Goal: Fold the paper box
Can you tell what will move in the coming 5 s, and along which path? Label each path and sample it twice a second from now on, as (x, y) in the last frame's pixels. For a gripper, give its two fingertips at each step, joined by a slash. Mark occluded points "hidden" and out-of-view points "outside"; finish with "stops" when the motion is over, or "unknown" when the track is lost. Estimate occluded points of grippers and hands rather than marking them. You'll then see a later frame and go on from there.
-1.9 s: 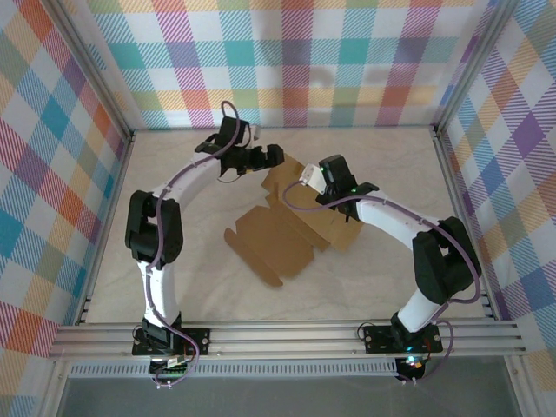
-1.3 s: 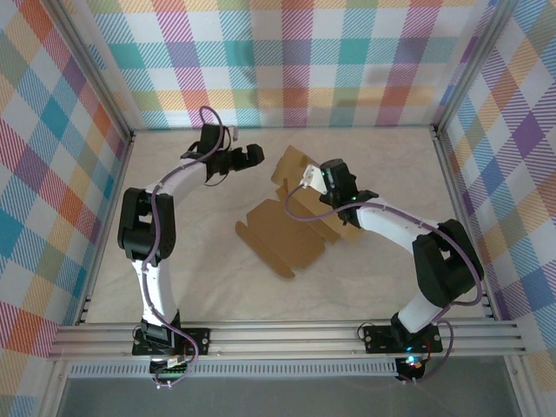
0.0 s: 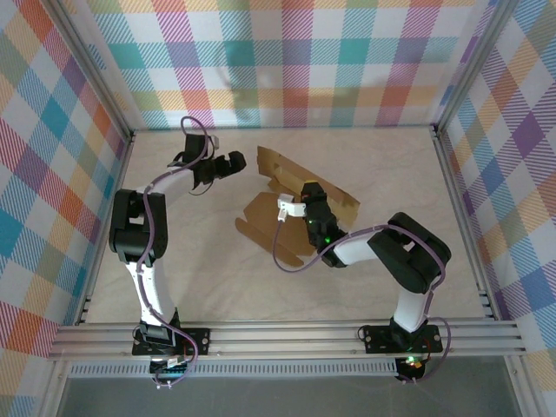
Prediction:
brown cardboard box: (296, 206) (295, 208) (295, 210) (295, 212) (295, 214) (292, 222) (292, 223) (295, 218) stops
robot's left gripper: (218, 172)/(240, 162) (216, 165)/(234, 154) (243, 157)/(257, 153) (254, 165)/(266, 161) (259, 170)/(269, 168) (262, 179)/(272, 178) (257, 182)/(268, 184) (254, 179)/(266, 182) (248, 176)/(260, 177) (247, 182)/(258, 182) (248, 182)/(258, 185)

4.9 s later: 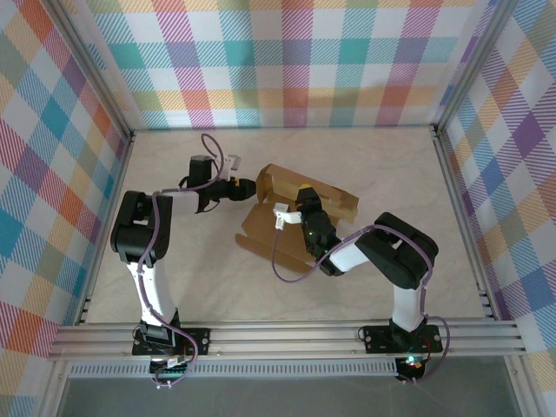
brown cardboard box: (295, 217) (295, 218) (296, 218) (296, 217) (296, 216) (296, 215) (296, 214) (295, 214) (297, 213) (308, 209) (306, 212)
robot's left gripper: (248, 183)/(258, 186) (246, 184)/(257, 186) (256, 187)/(265, 190) (264, 185)/(271, 189) (266, 183)/(274, 186) (269, 180)/(278, 183) (274, 180)/(279, 181) (276, 180)/(278, 180) stops
robot's right gripper: (305, 186)/(305, 186) (306, 187)/(306, 187) (307, 188)/(307, 187) (306, 187)/(306, 187) (305, 188)/(305, 188) (307, 190)/(307, 190) (306, 191)/(306, 190) (306, 191)/(306, 191) (305, 199)/(307, 192) (298, 211)/(307, 191) (290, 181)/(312, 166)

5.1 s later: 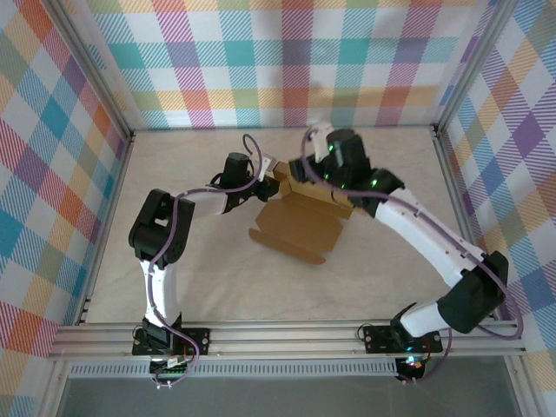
brown cardboard box: (306, 212) (301, 214) (297, 217) (292, 219) (289, 219) (286, 218) stops
robot's left gripper: (278, 183)/(280, 184) (278, 185)/(280, 187) (278, 186)/(280, 188) (278, 185)/(282, 187) (279, 184)/(283, 185) (279, 183)/(283, 185) (278, 184)/(284, 187) (267, 190)/(278, 196) (266, 172)/(277, 182) (274, 180)/(279, 187) (279, 184)/(281, 186)
robot's right gripper: (295, 161)/(318, 152) (281, 165)/(299, 170) (280, 170)/(292, 175) (283, 168)/(292, 174) (283, 169)/(291, 175) (285, 171)/(291, 175) (285, 174)/(291, 177) stops

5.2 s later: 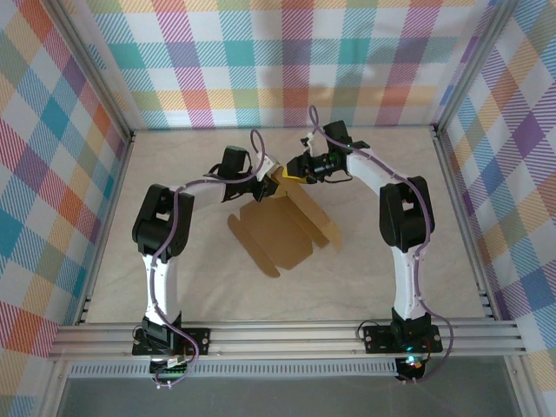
brown cardboard box: (284, 222) (285, 223) (285, 224) (284, 224) (290, 227) (295, 235) (294, 240) (294, 241) (295, 241) (291, 240) (286, 240)
robot's left gripper: (279, 185)/(280, 186) (278, 185)/(278, 186) (276, 184)/(280, 186) (278, 188)/(279, 188) (279, 192)/(280, 192) (275, 201)/(276, 201) (269, 205)/(270, 205) (269, 205)/(270, 206) (269, 205)/(271, 206) (266, 209)/(273, 212) (259, 212)/(270, 216)
robot's right gripper: (283, 176)/(289, 179) (284, 177)/(289, 181) (283, 177)/(288, 181) (283, 177)/(288, 182) (286, 177)/(294, 185) (287, 183)/(293, 191) (289, 187)/(296, 195) (284, 187)/(291, 195) (279, 189)/(285, 194) stops

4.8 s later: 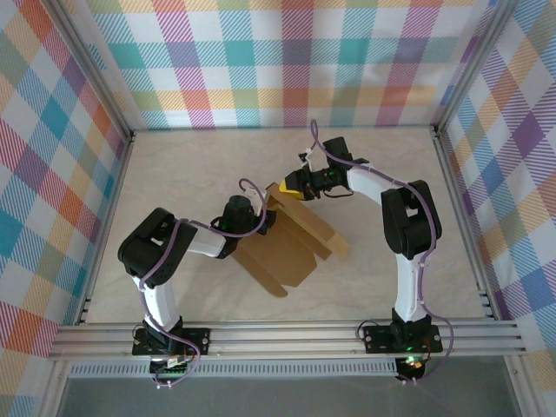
brown cardboard box: (287, 240) (286, 240) (286, 242) (284, 247) (279, 250) (276, 252) (278, 251) (279, 250) (283, 242) (291, 206) (290, 194)
robot's left gripper: (264, 207)/(273, 210) (254, 208)/(266, 213) (257, 207)/(270, 212) (258, 205)/(270, 211) (258, 208)/(266, 211) (259, 207)/(266, 211) (263, 209)/(264, 210) (262, 209)/(263, 210) (259, 207)/(260, 207) (259, 197)/(260, 197) (265, 193)/(265, 192)
robot's right gripper: (280, 190)/(285, 195) (281, 190)/(285, 194) (281, 191)/(285, 195) (278, 195)/(282, 200) (273, 200)/(276, 204) (270, 202)/(274, 206) (270, 201)/(274, 205) (271, 199)/(275, 204) (292, 174)/(302, 181) (340, 156)/(352, 165) (336, 165)/(343, 176)

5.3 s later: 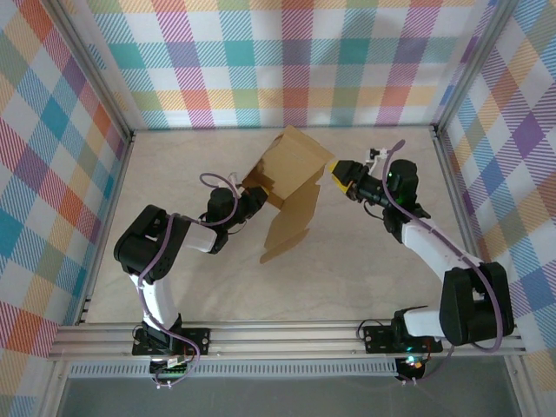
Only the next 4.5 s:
brown cardboard box: (289, 190) (284, 189) (284, 186) (285, 188) (287, 196) (288, 197) (288, 198) (287, 197) (284, 209) (282, 211)
robot's left gripper: (266, 191)/(267, 190) (264, 188)/(265, 188) (265, 191)/(266, 191) (265, 189)/(266, 189) (260, 191)/(261, 190) (258, 191)/(258, 191) (257, 191)/(258, 191) (256, 191)/(257, 191) (249, 198)/(249, 197) (244, 195)/(245, 195)
robot's right gripper: (328, 167)/(332, 176) (317, 168)/(321, 177) (319, 172)/(323, 181) (308, 169)/(311, 177) (310, 184)/(310, 186) (311, 188)/(311, 189) (311, 188)/(312, 190) (312, 184)/(321, 198) (321, 137)/(341, 144) (274, 142)/(288, 143)

